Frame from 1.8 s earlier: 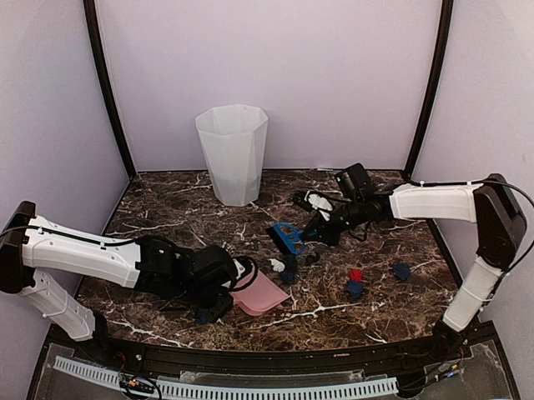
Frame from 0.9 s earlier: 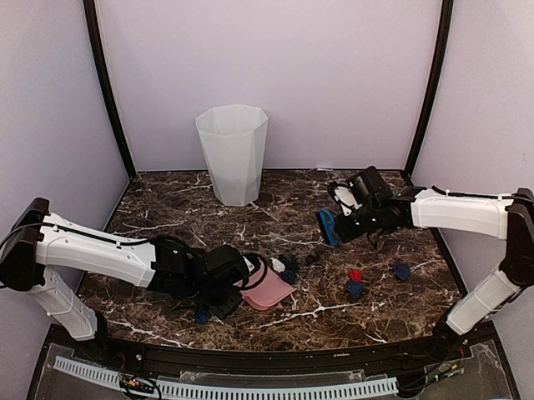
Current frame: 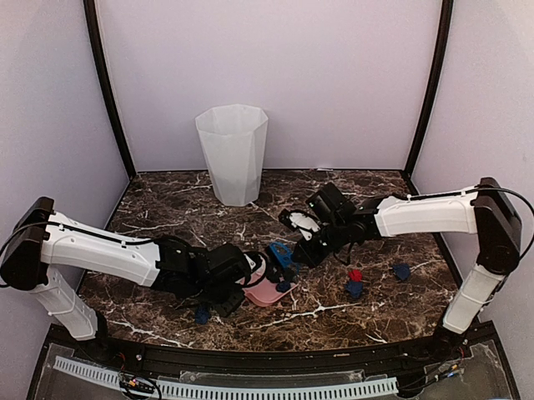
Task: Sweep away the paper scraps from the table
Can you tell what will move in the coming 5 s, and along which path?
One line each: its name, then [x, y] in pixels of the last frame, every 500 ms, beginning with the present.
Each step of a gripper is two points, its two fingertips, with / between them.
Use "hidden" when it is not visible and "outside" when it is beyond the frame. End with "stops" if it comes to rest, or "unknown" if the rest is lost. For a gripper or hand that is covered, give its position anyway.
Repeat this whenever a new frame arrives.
pink dustpan: [263, 286] [263, 286] [264, 286] [266, 285] [273, 279] [279, 270] [284, 244] [287, 195] [286, 145] [274, 107] [264, 92]
blue hand brush: [285, 258] [279, 258] [295, 247] [291, 259] [288, 254] [300, 235] [336, 217] [366, 212] stops
white paper scrap: [258, 268] hidden hidden hidden hidden hidden hidden hidden [266, 142] [255, 108] [250, 95]
large black paper scrap: [271, 273] [264, 280] [265, 280] [267, 280] [268, 278] [270, 273] [274, 249] [277, 201] [276, 149] [265, 109] [257, 94]
small black paper scrap: [286, 274] [277, 280] [278, 282] [276, 282] [274, 272] [276, 259] [281, 236] [280, 192] [278, 143] [267, 106] hidden
small navy paper scrap: [283, 286] [276, 291] [275, 292] [273, 294] [276, 289] [279, 281] [284, 258] [289, 207] [291, 153] [278, 111] hidden
robot's left gripper: [233, 293]/[239, 299] [233, 294]/[239, 299] [233, 294]/[239, 300] [236, 294]/[242, 300] [247, 288]/[253, 294] [248, 282]/[254, 288] [254, 265]/[260, 270] [259, 215]/[266, 218] [261, 164]/[268, 166] [253, 125]/[260, 126] [245, 116]/[251, 114]
robot's right gripper: [293, 260]/[294, 258] [286, 263]/[287, 262] [305, 243]/[307, 242] [297, 265]/[298, 263] [294, 264]/[295, 263] [305, 244]/[307, 243] [350, 221]/[352, 220] [373, 219]/[375, 219] stops

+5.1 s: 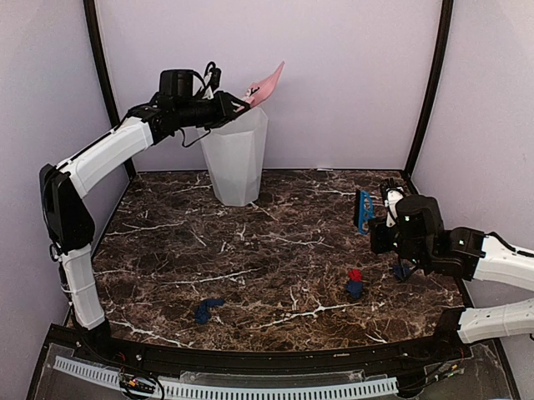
pink dustpan: [262, 89] [246, 85] [241, 78] [238, 73] [246, 71] [260, 107] [266, 131] [264, 141] [264, 144] [265, 147] [267, 151]
blue hand brush: [365, 213] [364, 213] [365, 213] [371, 212] [387, 209] hidden hidden [395, 254] [379, 235] hidden [390, 257]
large black paper scrap: [255, 91] hidden [237, 127] hidden hidden hidden hidden hidden hidden hidden hidden
round navy paper scrap: [401, 271] [401, 271] [401, 271] [401, 271] [401, 271] [401, 271] [402, 271] [404, 273] [404, 275] [400, 274] [385, 270]
robot's left gripper: [244, 112]/[249, 109] [234, 110]/[235, 105] [230, 104]/[229, 97] [228, 105]/[228, 99] [227, 100]/[229, 96] [243, 133]/[247, 132] [239, 156]/[244, 155] [238, 167]/[243, 167] [238, 170]/[243, 169] [239, 173]/[244, 173] [240, 175]/[245, 175]
robot's right gripper: [370, 221]/[372, 220] [370, 221]/[372, 221] [369, 221]/[371, 221] [368, 222]/[371, 221] [388, 216]/[391, 216] [413, 226]/[415, 227] [413, 246]/[416, 246] [391, 254]/[394, 254] [383, 235]/[385, 235] [419, 251]/[422, 251] [404, 261]/[406, 261]

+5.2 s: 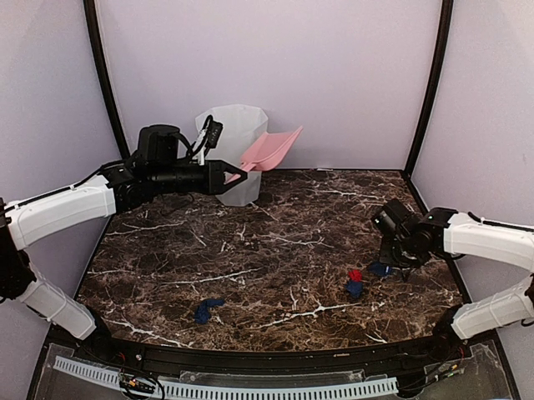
pink dustpan: [268, 152] [269, 174] [266, 196] [262, 209] [256, 217] [235, 213] [203, 200] [171, 187] [170, 188] [187, 198] [213, 216]
blue hand brush: [390, 257] [356, 239] [368, 247] [376, 266] [333, 263] [307, 244] [256, 265] [202, 295] [229, 294] [283, 266] [304, 234]
red paper scrap: [355, 274] [344, 278] [340, 279] [340, 279] [311, 275] [297, 274] hidden hidden hidden hidden [306, 271]
round navy paper scrap: [355, 288] [353, 288] [353, 288] [353, 288] [327, 293] [315, 295] stops
round navy paper scrap: [379, 268] [334, 268] [322, 268] [322, 268] [309, 262] [304, 258] hidden hidden hidden hidden [305, 258]
long navy paper scrap: [207, 309] [207, 309] [207, 309] [207, 309] [207, 309] [207, 309] [207, 309] [208, 309] [235, 302] [284, 286] [293, 283]
robot's left gripper: [241, 176]/[246, 177] [243, 201]/[248, 202] [235, 213]/[240, 214] [234, 233]/[239, 235] [230, 241]/[236, 243] [214, 239]/[220, 241] [177, 221]/[184, 222] [158, 219]/[165, 219] [155, 219]/[162, 219] [169, 225]/[176, 225] [189, 241]/[196, 242]
robot's right gripper: [392, 256]/[394, 257] [348, 244]/[350, 245] [385, 242]/[387, 242] [380, 269]/[382, 269] [340, 268]/[342, 268] [317, 242]/[319, 242] [272, 279]/[273, 279] [211, 295]/[212, 295] [231, 295]/[233, 295] [293, 276]/[295, 275] [309, 239]/[311, 239]

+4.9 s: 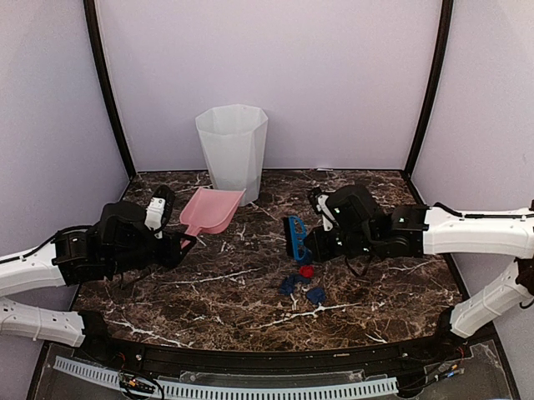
pink dustpan: [210, 212] [226, 248] [241, 287] [254, 311] [260, 306] [265, 303] [267, 301] [268, 300] [269, 303] [275, 304] [275, 303]
blue hand brush: [299, 238] [308, 233] [313, 233] [314, 236] [307, 244] [299, 257] [306, 256] [326, 249] [342, 272] [317, 284] [300, 281]
red paper scrap: [306, 271] [306, 271] [306, 271] [306, 271] [306, 271] [302, 281] [296, 288] [294, 288] [293, 288] [289, 286] [278, 283]
round navy paper scrap: [315, 295] [315, 295] [315, 295] [315, 295] [315, 295] [316, 295] [317, 294] [317, 294] [316, 294] [304, 297] [288, 299]
round navy paper scrap: [305, 258] [305, 258] [305, 258] [303, 259] [299, 262] [286, 277] [275, 286] [269, 290] stops
long navy paper scrap: [293, 283] [293, 283] [293, 283] [293, 283] [293, 283] [288, 290] [284, 297] [284, 301] [285, 304] [282, 309] [273, 309]
robot's left gripper: [188, 239]/[194, 240] [221, 271]/[227, 275] [218, 302]/[223, 308] [222, 317]/[227, 323] [227, 314]/[233, 320] [232, 310]/[237, 316] [236, 309]/[241, 315] [237, 309]/[243, 315] [239, 313]/[244, 319] [243, 313]/[248, 319] [244, 311]/[249, 318]
robot's right gripper: [306, 241]/[308, 241] [336, 220]/[339, 219] [329, 226]/[331, 225] [322, 238]/[323, 237] [314, 248]/[315, 247] [308, 260]/[310, 259] [299, 263]/[301, 262] [342, 251]/[344, 250] [349, 278]/[351, 278] [323, 286]/[325, 286] [300, 286]/[302, 285]

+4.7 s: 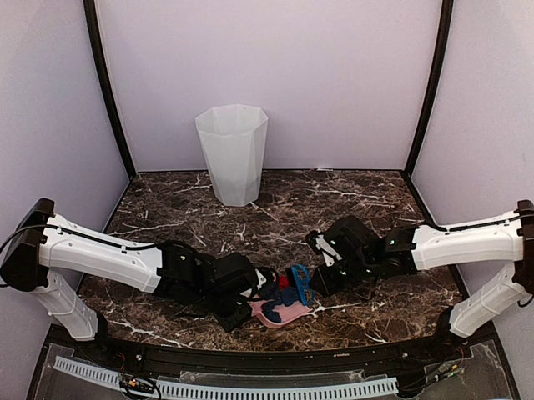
pink dustpan: [275, 304] [275, 302] [276, 299] [277, 285] [280, 279] [282, 276] [283, 273] [285, 258] [290, 222] [295, 175] [292, 136]
blue hand brush: [304, 284] [296, 279] [291, 274] [312, 252] [309, 245] [296, 247] [297, 245] [331, 231] [362, 224] [364, 227] [358, 228]
red paper scrap: [282, 282] [275, 285] [269, 285] [275, 270] [279, 264] [275, 265] [271, 266] [288, 247] [299, 213] [299, 166] [294, 125]
round navy paper scrap: [290, 296] [286, 302] [284, 306] [284, 296] [286, 290] [290, 287] [294, 284] [298, 267] [306, 228] [310, 178] [308, 135]
round navy paper scrap: [270, 292] [268, 293] [267, 292] [267, 282] [267, 277] [268, 276] [268, 276] [266, 257] [267, 220] [273, 175] [269, 136]
long navy paper scrap: [273, 310] [273, 308] [273, 304] [273, 295] [275, 290] [277, 288] [279, 286] [281, 268] [287, 230] [291, 181] [288, 138]
robot's left gripper: [243, 313]/[248, 319] [245, 309]/[250, 315] [245, 303]/[250, 309] [244, 297]/[249, 303] [245, 291]/[251, 298] [247, 290]/[253, 296] [247, 289]/[253, 295] [249, 278]/[255, 284] [259, 241]/[266, 246] [267, 195]/[274, 198] [266, 155]/[274, 156]
robot's right gripper: [310, 286]/[312, 285] [298, 288]/[299, 287] [301, 277]/[303, 275] [323, 252]/[324, 251] [320, 247]/[323, 247] [302, 256]/[304, 256] [305, 249]/[307, 248] [338, 234]/[340, 234] [368, 231]/[370, 231] [368, 235]/[370, 235] [362, 236]/[365, 236]

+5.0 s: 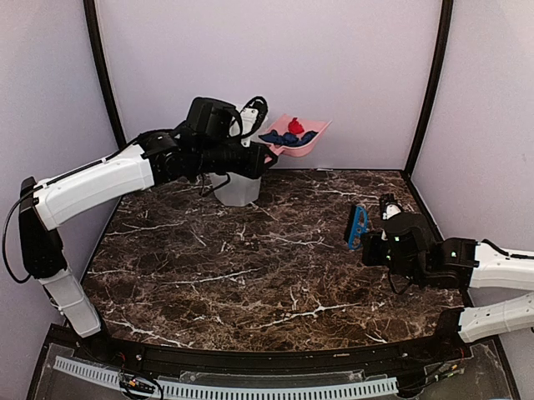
pink dustpan: [292, 138] [280, 105] [265, 86] [250, 71] [242, 57] [241, 60] [232, 60] [238, 121] [246, 198] [246, 238] [245, 247]
blue hand brush: [358, 228] [354, 230] [349, 231] [347, 231] [345, 231] [344, 230] [344, 222] [339, 224] [327, 237] [318, 249] [317, 257]
red paper scrap: [295, 126] [266, 99] [253, 86] hidden hidden hidden hidden hidden hidden hidden hidden
round navy paper scrap: [309, 137] [291, 101] hidden hidden hidden hidden hidden hidden hidden hidden hidden
round navy paper scrap: [270, 137] [255, 109] [243, 99] hidden [222, 112] hidden hidden hidden hidden hidden hidden
long navy paper scrap: [289, 139] [275, 107] hidden hidden hidden hidden hidden hidden hidden hidden hidden
robot's left gripper: [267, 157]/[274, 159] [257, 127]/[263, 127] [248, 112]/[252, 110] [234, 97]/[235, 92] [229, 83]/[227, 77] [229, 88]/[227, 82] [223, 94]/[223, 89] [213, 132]/[217, 129] [221, 228]/[228, 229] [223, 257]/[230, 259] [224, 266]/[230, 268]
robot's right gripper: [363, 236]/[365, 236] [359, 237]/[361, 237] [354, 238]/[356, 238] [352, 238]/[354, 238] [351, 238]/[353, 238] [350, 238]/[352, 238] [350, 229]/[353, 228] [347, 226]/[349, 226] [331, 242]/[333, 242] [323, 257]/[325, 257] [322, 260]/[327, 261]

